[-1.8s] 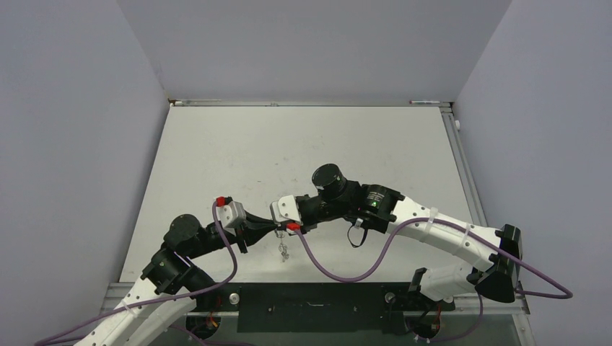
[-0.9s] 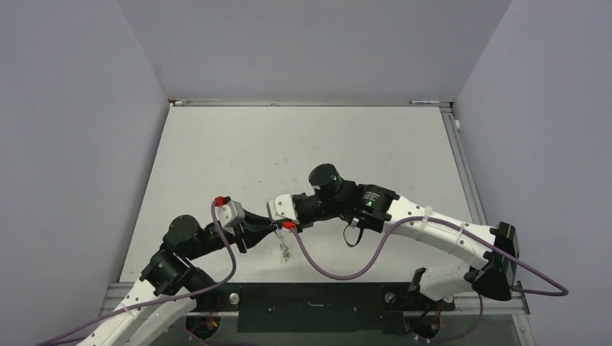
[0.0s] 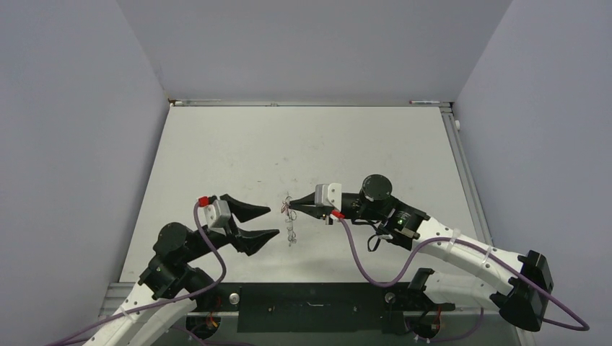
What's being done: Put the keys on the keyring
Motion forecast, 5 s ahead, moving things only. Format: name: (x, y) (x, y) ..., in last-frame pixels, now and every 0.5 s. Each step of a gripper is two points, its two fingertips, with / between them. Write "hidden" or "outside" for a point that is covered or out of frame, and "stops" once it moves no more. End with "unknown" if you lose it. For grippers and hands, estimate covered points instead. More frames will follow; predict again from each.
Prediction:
metal keyring plate with small rings: (290, 219) (289, 233) (286, 237) (284, 238) (282, 237) (286, 238) (285, 238) (282, 241) (278, 240) (276, 238) (280, 235)
key with red tag: (284, 207) (280, 222) (279, 223) (278, 225) (278, 226) (278, 226) (277, 225) (273, 227) hidden hidden hidden
robot's left gripper: (270, 209)/(279, 228) (273, 217)/(278, 230) (274, 220)/(276, 226) (276, 222)/(276, 225) (276, 223)/(276, 225) (276, 223)/(277, 226) (273, 214)/(278, 235) (272, 220)/(274, 229) stops
robot's right gripper: (289, 207)/(289, 203) (284, 218)/(284, 214) (281, 220)/(280, 217) (280, 222)/(280, 218) (280, 222)/(279, 219) (281, 222)/(280, 218) (281, 222)/(280, 218) (274, 227)/(274, 224) (273, 227)/(272, 223) (271, 232)/(268, 217) (279, 223)/(274, 195)

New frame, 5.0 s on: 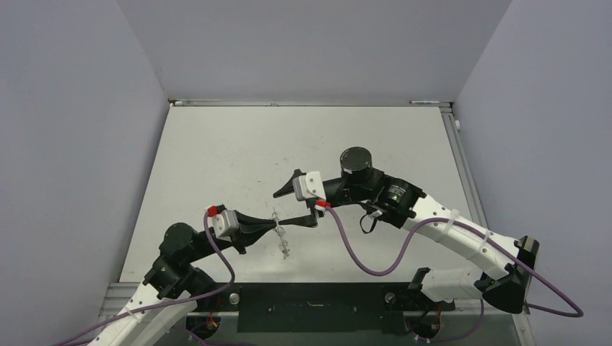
metal keyring plate with small rings: (280, 234) (281, 237) (280, 242) (281, 237) (280, 238) (284, 241) (289, 244) (291, 237) (291, 237) (285, 242) (284, 245)
robot's left gripper: (275, 221)/(276, 223) (277, 222)/(278, 224) (277, 221)/(277, 223) (276, 221)/(277, 223) (276, 222)/(277, 224) (272, 215)/(277, 227) (266, 209)/(275, 229) (265, 215)/(271, 232) (267, 219)/(271, 232) (270, 224)/(273, 232) (273, 226)/(275, 231)
robot's right gripper: (279, 222)/(273, 197) (278, 233)/(273, 218) (277, 229)/(273, 220) (274, 226)/(272, 219) (273, 224)/(271, 221) (276, 224)/(275, 221) (283, 227)/(283, 223) (287, 217)/(287, 213) (287, 218)/(287, 214) (280, 226)/(280, 222) (278, 229)/(278, 226)

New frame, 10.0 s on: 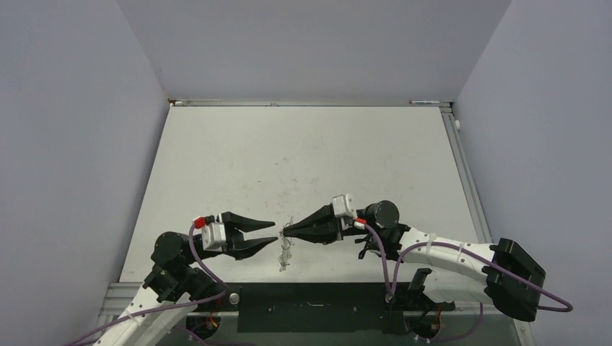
key with red tag: (281, 235) (278, 234) (275, 232) (272, 232) (271, 236) (269, 241) (267, 246) (267, 247) (268, 248) (270, 250) (273, 252)
robot's right gripper: (284, 233)/(283, 229) (279, 231)/(279, 227) (276, 227)/(276, 223) (274, 229)/(273, 225) (271, 228)/(271, 224) (271, 227)/(270, 223) (269, 227)/(269, 223) (273, 221)/(272, 206) (278, 230)/(274, 215) (277, 233)/(274, 226) (277, 232)/(275, 228)

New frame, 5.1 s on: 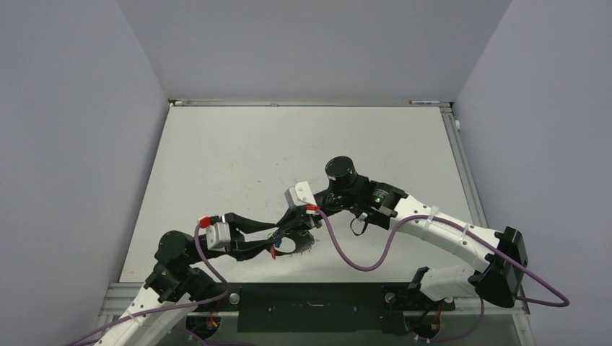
metal keyring plate with small rings: (295, 241) (288, 223) (288, 223) (288, 225) (286, 223) (283, 218) (285, 219) (288, 221) (293, 220) (300, 215) (306, 209)
key with red tag: (274, 252) (273, 222) (269, 221) (265, 222) (267, 224) (269, 226) (269, 226) (270, 225) (274, 224) (278, 227) (281, 230)
key with blue tag: (276, 240) (279, 216) (276, 216) (273, 219) (272, 219) (272, 220) (271, 219) (269, 218) (273, 217) (280, 222) (288, 228)
robot's left gripper: (275, 224)/(278, 237) (266, 214)/(273, 232) (271, 214)/(277, 231) (270, 213)/(275, 225) (270, 214)/(272, 218) (271, 216)/(271, 218) (272, 216)/(273, 218) (271, 214)/(272, 216) (276, 199)/(278, 200) (302, 156)/(303, 157) (292, 217)/(293, 218)
robot's right gripper: (278, 231)/(276, 227) (282, 207)/(283, 203) (274, 209)/(275, 205) (273, 207)/(274, 203) (270, 212)/(271, 208) (268, 213)/(269, 209) (272, 213)/(273, 209) (279, 217)/(284, 200) (293, 207)/(301, 192) (328, 169)/(342, 159) (333, 176)/(347, 167)

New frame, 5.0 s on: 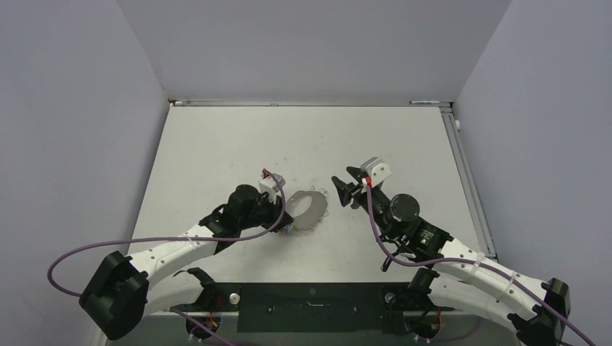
robot's left gripper: (292, 218)/(293, 218) (292, 222)/(293, 222) (295, 222)/(297, 223) (302, 213)/(304, 214) (296, 225)/(298, 227) (280, 220)/(303, 232) (243, 194)/(273, 201) (204, 191)/(238, 194) (204, 188)/(238, 191) stops
robot's right gripper: (333, 176)/(347, 167) (327, 180)/(340, 170) (323, 182)/(336, 173) (327, 181)/(340, 172) (329, 182)/(341, 173) (328, 183)/(341, 174) (323, 180)/(348, 165) (348, 180)/(374, 173) (345, 183)/(372, 176) (343, 183)/(370, 176) (341, 183)/(367, 174)

